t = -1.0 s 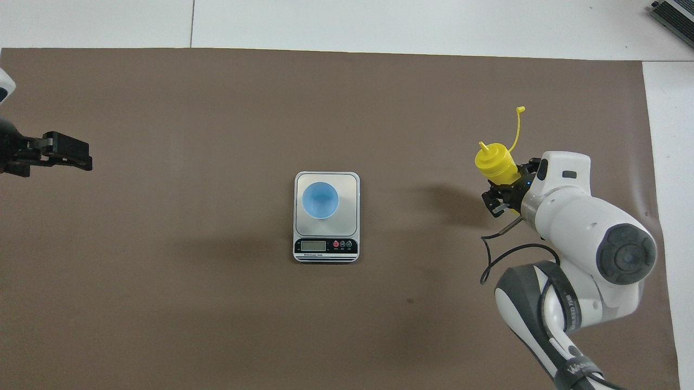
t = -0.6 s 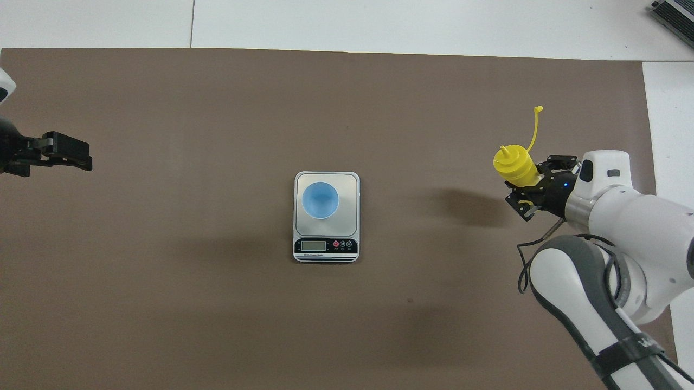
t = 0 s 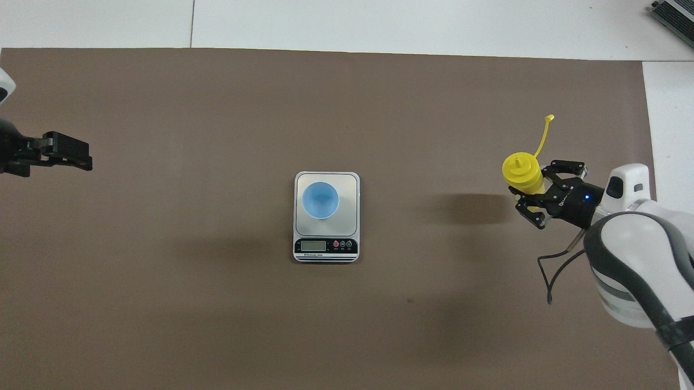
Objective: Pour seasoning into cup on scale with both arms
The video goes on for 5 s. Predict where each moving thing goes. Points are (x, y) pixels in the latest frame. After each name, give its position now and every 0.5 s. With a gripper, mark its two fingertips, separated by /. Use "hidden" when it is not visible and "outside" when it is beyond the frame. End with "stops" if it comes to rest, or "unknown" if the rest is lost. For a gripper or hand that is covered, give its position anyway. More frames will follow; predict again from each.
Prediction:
yellow squeeze bottle: (525, 178) (539, 183) (535, 194) (532, 200) (533, 205) stops
robot's right gripper: (530, 170)/(517, 189) (537, 171)/(524, 192) (532, 182)/(521, 203) (528, 189)/(518, 209) (525, 193)/(516, 212) (537, 186)/(519, 221) (551, 183)/(532, 219) (565, 181)/(545, 218) (584, 183)/(562, 220) (596, 185)/(568, 215) (607, 166)/(563, 188)

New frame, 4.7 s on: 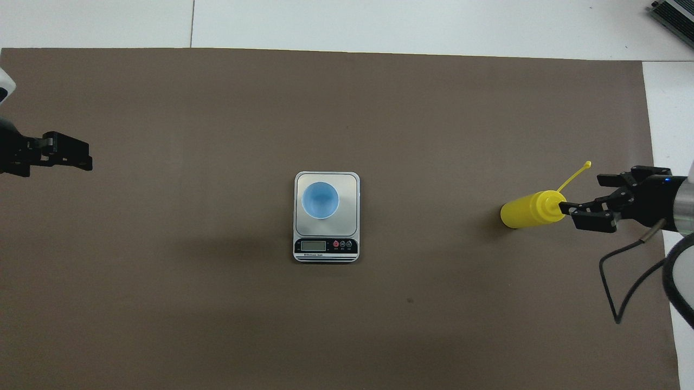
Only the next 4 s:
robot's right gripper: (598, 179)/(563, 206) (611, 157)/(562, 172) (599, 163)/(546, 162) (645, 157)/(583, 154) (658, 169)/(595, 164) (673, 182)/(610, 174) stops

